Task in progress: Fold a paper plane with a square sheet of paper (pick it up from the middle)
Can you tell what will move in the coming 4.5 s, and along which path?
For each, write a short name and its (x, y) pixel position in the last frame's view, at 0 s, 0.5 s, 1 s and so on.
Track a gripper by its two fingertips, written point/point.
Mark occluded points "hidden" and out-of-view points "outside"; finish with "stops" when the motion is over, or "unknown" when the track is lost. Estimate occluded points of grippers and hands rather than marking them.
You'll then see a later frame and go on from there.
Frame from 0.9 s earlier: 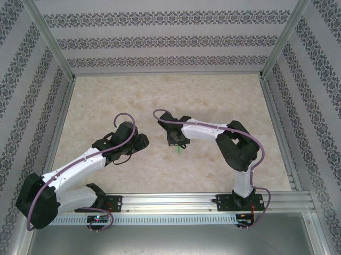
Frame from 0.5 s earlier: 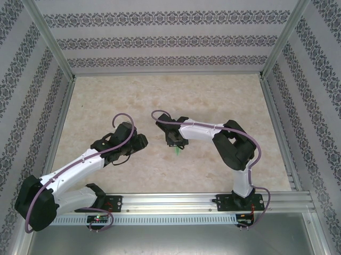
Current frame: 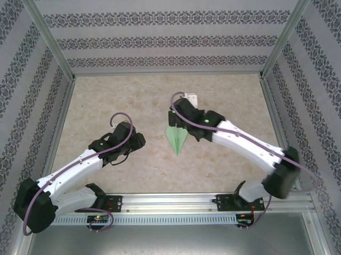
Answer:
robot's left gripper: (133, 144)/(142, 140) (115, 137)/(134, 131) (100, 131)/(121, 125) (91, 131)/(112, 126) (81, 126)/(101, 119) (95, 121)/(114, 119) (100, 117)/(119, 117) (101, 117)/(120, 118) (104, 116)/(122, 118) (104, 116)/(123, 117)
robot's right gripper: (174, 116)/(194, 116) (230, 120)/(251, 124) (227, 121)/(246, 124) (227, 114)/(245, 117) stops

